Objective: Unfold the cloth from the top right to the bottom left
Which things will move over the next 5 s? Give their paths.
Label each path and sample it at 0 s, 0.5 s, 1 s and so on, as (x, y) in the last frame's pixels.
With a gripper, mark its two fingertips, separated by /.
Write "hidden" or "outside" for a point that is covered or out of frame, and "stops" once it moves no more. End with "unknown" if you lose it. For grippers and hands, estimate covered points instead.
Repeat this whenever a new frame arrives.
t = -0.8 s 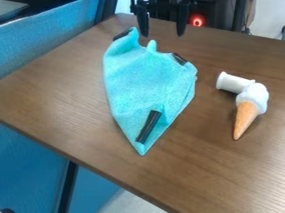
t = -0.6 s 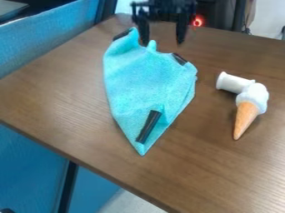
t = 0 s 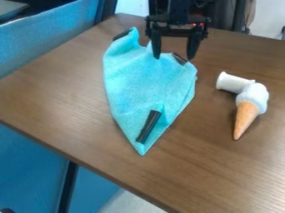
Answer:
turquoise cloth: (147, 87) (147, 87) (147, 87) (147, 87) (147, 87) (148, 85) (147, 87) (139, 83) (111, 87) (85, 89) (77, 90)
dark blue bumpy toy: hidden hidden hidden hidden hidden hidden (137, 60) (110, 61) (73, 63) (48, 64) (38, 66)
black robot gripper: (157, 59)/(190, 60) (168, 56)/(199, 56) (169, 58)/(199, 57) (171, 62)/(197, 60) (179, 68)/(184, 67) (177, 54)/(184, 52) (137, 52)/(143, 51) (80, 61)/(87, 59) (38, 65)/(45, 63) (11, 67)/(18, 65) (3, 68)/(7, 65)

